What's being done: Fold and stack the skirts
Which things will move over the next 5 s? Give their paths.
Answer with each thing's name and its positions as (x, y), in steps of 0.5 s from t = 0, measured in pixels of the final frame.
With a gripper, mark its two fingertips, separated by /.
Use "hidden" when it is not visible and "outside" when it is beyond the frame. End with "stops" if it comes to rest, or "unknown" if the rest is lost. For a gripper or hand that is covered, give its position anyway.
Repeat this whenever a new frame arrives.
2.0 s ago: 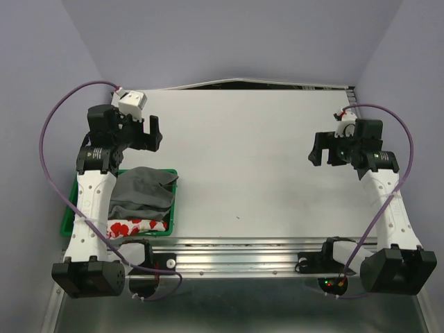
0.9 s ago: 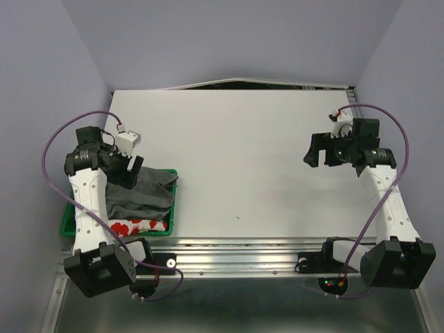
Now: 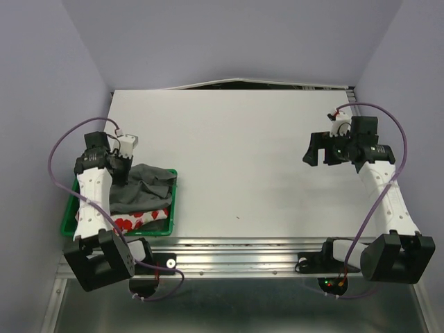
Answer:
gray pleated skirt: (133, 189) (125, 180) (118, 174) (117, 178) (126, 193) (129, 197) (129, 195) (110, 184) (87, 171) (94, 173) (127, 192)
red floral skirt: (123, 219) (127, 208) (127, 206) (131, 201) (142, 195) (146, 192) (147, 191) (132, 185) (119, 184) (122, 182) (143, 183)
robot's left gripper: (126, 181)/(126, 181) (100, 142)/(100, 142) (85, 144)/(85, 144) (72, 127)/(72, 127) (106, 160)/(106, 160) (121, 176)/(125, 177) (123, 167)/(123, 167) (68, 119)/(68, 119) (43, 114)/(43, 114) (52, 104)/(52, 104) (111, 161)/(113, 161)
robot's right gripper: (304, 158)/(325, 156) (304, 156)/(325, 153) (304, 156)/(325, 154) (304, 156)/(326, 154) (304, 156)/(326, 154) (305, 156)/(326, 154) (305, 157)/(326, 154) (305, 157)/(326, 154) (304, 157)/(324, 154) (291, 149)/(307, 145) (282, 142)/(294, 138)

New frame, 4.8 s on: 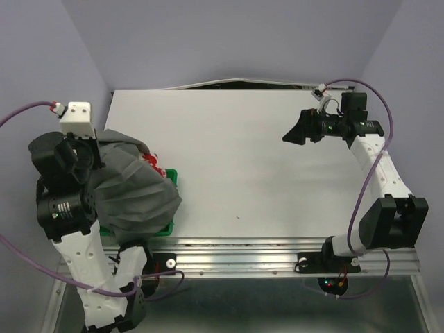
gray pleated skirt: (123, 189) (135, 200) (135, 200) (131, 197) (95, 182) (83, 151) (145, 134) (220, 139) (225, 168) (226, 173) (226, 173)
red floral skirt: (142, 181) (146, 186) (146, 186) (146, 186) (143, 193) (141, 200) stops
robot's left gripper: (93, 140)/(93, 140) (110, 165)/(134, 171) (115, 180)/(134, 186) (124, 182)/(124, 182) (49, 136)/(49, 136) (25, 66)/(25, 66) (132, 25)/(132, 25) (218, 147)/(218, 147) (225, 192)/(225, 198) (212, 127)/(220, 136) (218, 157)/(226, 164)
robot's right gripper: (282, 137)/(295, 133) (284, 145)/(297, 140) (286, 151)/(301, 145) (287, 152)/(302, 146) (287, 152)/(302, 146) (288, 148)/(303, 142) (288, 140)/(305, 137) (291, 139)/(310, 137) (285, 145)/(298, 145) (271, 138)/(282, 141) (256, 130)/(267, 133)

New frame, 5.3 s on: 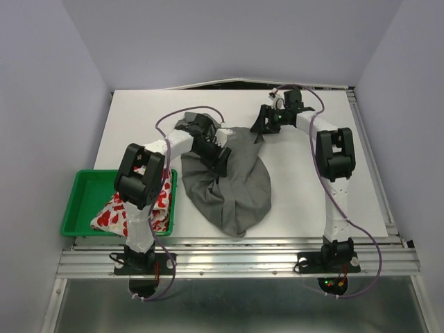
gray pleated skirt: (226, 173) (233, 158) (246, 114) (245, 118) (245, 126) (253, 160) (255, 162) (257, 112) (254, 98) (252, 130) (261, 136)
robot's left gripper: (219, 169)/(226, 175) (223, 168)/(223, 168) (210, 96)/(210, 96) (199, 80)/(199, 80) (205, 106)/(205, 106) (205, 130)/(205, 130) (208, 133)/(208, 133) (206, 65)/(206, 65) (198, 89)/(198, 89) (204, 147)/(217, 166) (195, 130)/(209, 141)
robot's right gripper: (251, 131)/(260, 132) (258, 127)/(258, 127) (297, 72)/(297, 72) (295, 65)/(295, 65) (305, 63)/(305, 63) (297, 101)/(297, 101) (302, 106)/(302, 106) (297, 64)/(297, 64) (293, 74)/(293, 74) (298, 152)/(298, 152) (307, 139)/(324, 137)

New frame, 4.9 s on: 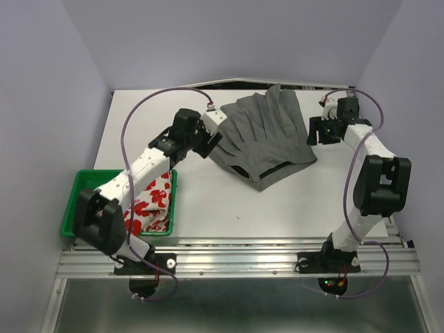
robot's left gripper: (198, 133)/(211, 146) (188, 118)/(201, 119) (200, 135)/(210, 133) (209, 128)/(209, 128) (245, 118)/(245, 118) (182, 133)/(195, 135) (198, 114)/(208, 118) (237, 158)/(241, 171) (251, 163)/(250, 179) (250, 173)/(248, 185) (244, 184)/(243, 186)
robot's right gripper: (308, 143)/(321, 141) (275, 139)/(287, 134) (241, 169)/(249, 159) (247, 170)/(247, 170) (264, 172)/(264, 172) (241, 180)/(246, 173) (287, 134)/(297, 131) (301, 147)/(313, 146) (301, 151)/(310, 151) (303, 153)/(304, 153) (303, 152)/(303, 152)

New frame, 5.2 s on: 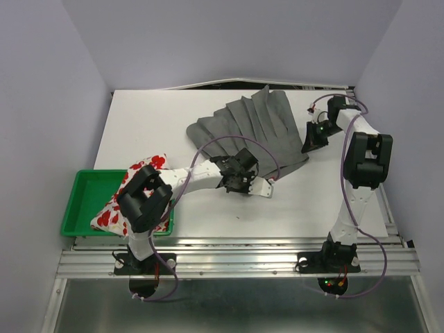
gray pleated skirt: (252, 138) (250, 144) (256, 155) (256, 159) (262, 163) (269, 167) (273, 168) (268, 165) (262, 163) (262, 159) (262, 157)
robot's left gripper: (240, 185)/(239, 187) (231, 181)/(231, 183) (257, 203)/(256, 206) (248, 154)/(253, 174) (212, 169)/(215, 180) (239, 194)/(240, 201) (247, 173)/(252, 188) (223, 175)/(228, 191) (240, 197)/(240, 217) (249, 182)/(249, 182) (236, 149)/(239, 159)
robot's right gripper: (304, 152)/(304, 152) (305, 154)/(305, 154) (311, 159)/(317, 159) (308, 146)/(317, 146) (300, 138)/(300, 138) (298, 131)/(303, 130) (306, 145)/(312, 144) (282, 135)/(287, 133) (288, 146)/(297, 142) (285, 171)/(290, 170) (285, 171)/(290, 170)

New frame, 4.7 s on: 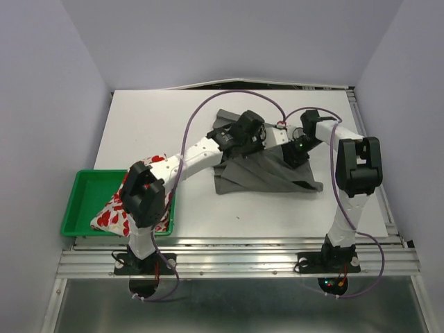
robot's left gripper: (253, 146)/(253, 146) (229, 154)/(233, 165) (230, 164)/(232, 175) (233, 166)/(234, 175) (238, 182)/(238, 182) (233, 213)/(231, 224) (241, 203)/(241, 215) (246, 204)/(248, 219) (248, 213)/(248, 215) (239, 208)/(239, 208) (223, 168)/(223, 168)
robot's right gripper: (285, 171)/(290, 170) (285, 171)/(290, 169) (284, 170)/(289, 168) (284, 170)/(289, 169) (285, 170)/(290, 169) (289, 164)/(300, 156) (316, 202)/(319, 187) (315, 192)/(315, 184) (315, 186)/(315, 186) (317, 186)/(317, 186) (319, 168)/(319, 168)

